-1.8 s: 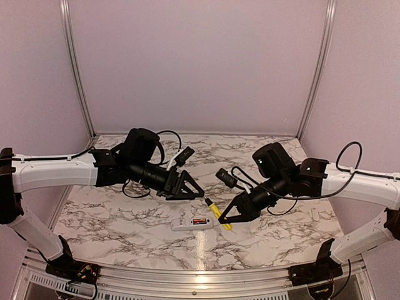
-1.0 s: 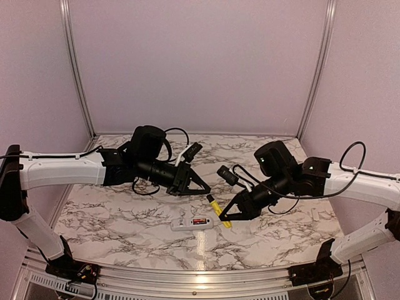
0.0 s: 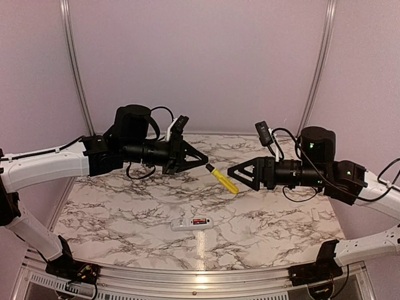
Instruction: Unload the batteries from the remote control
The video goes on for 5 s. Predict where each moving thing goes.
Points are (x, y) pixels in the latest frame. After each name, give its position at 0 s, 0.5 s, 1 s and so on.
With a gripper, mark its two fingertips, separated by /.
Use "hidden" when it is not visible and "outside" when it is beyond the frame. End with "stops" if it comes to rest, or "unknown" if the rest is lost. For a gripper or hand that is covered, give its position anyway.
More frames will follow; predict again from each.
yellow-handled screwdriver: (217, 174) (219, 148) (222, 125) (225, 126) (226, 125) (224, 125) (224, 127) (225, 134) (228, 154) (244, 181) (254, 187)
robot's left gripper: (206, 160)/(206, 160) (206, 137)/(206, 136) (208, 115)/(208, 114) (210, 116)/(210, 115) (211, 115)/(211, 114) (210, 116)/(210, 115) (201, 130)/(204, 114) (170, 139)/(177, 122) (161, 149)/(171, 138) (161, 187)/(176, 193) (170, 210)/(179, 227)
robot's right gripper: (228, 172)/(238, 169) (232, 146)/(239, 145) (222, 135)/(230, 134) (225, 124)/(230, 123) (223, 127)/(226, 126) (221, 127)/(223, 127) (221, 128)/(222, 128) (227, 134)/(228, 134) (227, 156)/(229, 156) (243, 184)/(245, 184) (253, 188)/(255, 188)

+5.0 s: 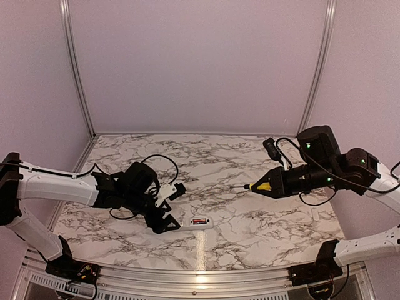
yellow-handled screwdriver: (254, 187) (254, 187) (249, 191) (248, 186) (254, 181) (259, 179) (263, 170) (268, 171) (268, 174) (265, 180) (264, 184)
white remote control: (192, 224) (192, 224) (192, 224) (203, 233) (221, 239) stops
red and black battery: (199, 223) (199, 223) (199, 223) (211, 232) (228, 236) stops
robot's left gripper: (170, 210)/(179, 227) (176, 214)/(179, 232) (181, 220)/(182, 232) (192, 229)/(193, 241) (208, 235)/(212, 246) (202, 214)/(214, 239) (186, 191)/(206, 213) (176, 204)/(194, 225) (184, 218)/(196, 243) (202, 224)/(213, 249) (207, 229)/(218, 250)
robot's right gripper: (253, 188)/(255, 188) (253, 189)/(255, 189) (247, 193)/(249, 193) (245, 188)/(247, 188) (253, 184)/(256, 183) (257, 181)/(260, 181) (260, 172)/(263, 172) (267, 172)/(269, 172) (265, 175)/(268, 176) (262, 182)/(265, 182) (262, 185)/(265, 186)

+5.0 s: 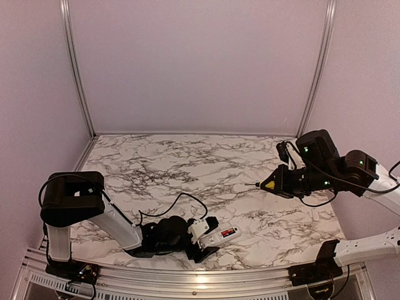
yellow-handled screwdriver: (264, 184) (266, 187) (267, 188) (266, 186) (260, 179) (249, 170) (244, 179) (243, 183) (243, 194) (244, 206) (246, 214)
white remote control: (221, 238) (222, 238) (221, 237) (215, 233) (207, 220) (199, 206) (207, 199) (205, 204) (206, 213) (208, 222) (209, 227)
red and black battery: (229, 234) (230, 234) (229, 234) (223, 228) (214, 216) (206, 203) (214, 195) (212, 200) (214, 209) (216, 219) (218, 224)
robot's left gripper: (208, 229)/(218, 249) (213, 232)/(220, 245) (215, 234)/(220, 245) (209, 226)/(214, 238) (197, 213)/(203, 226) (188, 203)/(195, 215) (197, 196)/(205, 206) (193, 203)/(199, 216) (199, 203)/(204, 216) (202, 216)/(206, 229) (204, 222)/(208, 234)
robot's right gripper: (262, 185)/(265, 186) (263, 189)/(266, 190) (265, 190)/(267, 191) (265, 188)/(267, 188) (256, 184)/(259, 184) (246, 170)/(249, 171) (242, 181)/(244, 181) (243, 181)/(245, 181) (240, 200)/(243, 201) (241, 208)/(244, 209) (245, 217)/(248, 218)

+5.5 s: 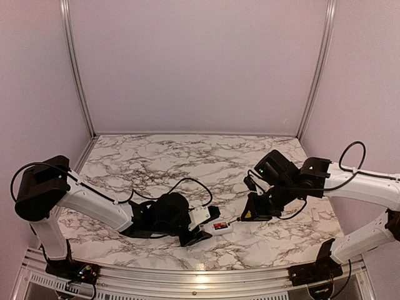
yellow-handled screwdriver: (244, 217) (244, 219) (243, 221) (242, 223) (241, 224) (241, 225) (240, 225) (240, 226) stops
robot's right gripper: (242, 219)/(245, 219) (241, 222)/(244, 222) (240, 224)/(243, 224) (241, 227)/(244, 227) (239, 226)/(242, 226) (239, 227)/(242, 227) (238, 229)/(241, 229) (238, 230)/(240, 230) (237, 230)/(240, 230) stops

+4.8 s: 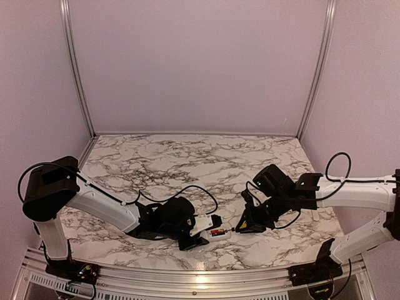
yellow-handled screwdriver: (239, 228) (239, 228) (239, 226) (238, 224) (232, 222) (230, 222) (233, 219) (238, 214) (244, 206) (247, 193) (245, 193)
white remote control: (209, 236) (209, 236) (209, 236) (209, 236) (210, 235) (211, 235) (211, 233) (212, 229) (213, 222) (213, 210) (207, 215)
red and black battery: (218, 234) (218, 234) (218, 233) (218, 232) (219, 242) (230, 259) (239, 269) (244, 275) (248, 279) stops
robot's left gripper: (205, 230)/(207, 242) (204, 230)/(207, 242) (204, 230)/(207, 243) (204, 231)/(207, 243) (206, 229)/(208, 241) (206, 229)/(209, 241) (206, 229)/(209, 241) (206, 228)/(209, 240) (204, 215)/(207, 228) (199, 194)/(203, 208) (200, 208)/(200, 222)
robot's right gripper: (235, 231)/(238, 232) (235, 231)/(238, 231) (235, 231)/(238, 231) (235, 228)/(238, 229) (226, 225)/(229, 226) (227, 225)/(229, 226) (229, 227)/(232, 228) (233, 223)/(236, 223) (241, 206)/(244, 207) (248, 188)/(250, 188) (247, 194)/(250, 192)

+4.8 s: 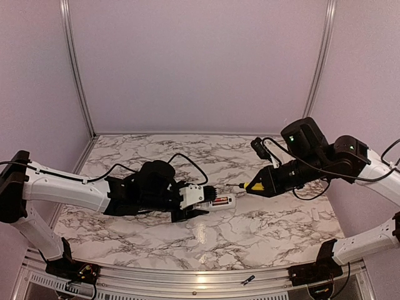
yellow-handled screwdriver: (249, 186) (240, 202) (228, 224) (217, 239) (215, 243) (215, 246) hidden hidden hidden hidden hidden
white remote control: (213, 203) (199, 230) (191, 242) (193, 246) (193, 246) (193, 246) (192, 246) (191, 246) hidden hidden hidden
robot's left gripper: (205, 197)/(207, 212) (193, 223)/(192, 236) (187, 236)/(186, 248) (188, 239)/(187, 251) (188, 241)/(187, 252) (188, 241)/(187, 252) stops
robot's right gripper: (247, 190)/(250, 190) (241, 207)/(243, 205) (230, 229)/(231, 226) (218, 246)/(219, 243) (218, 247)/(219, 244) (218, 247)/(219, 244) (215, 252)/(217, 248) (211, 252)/(212, 248) stops

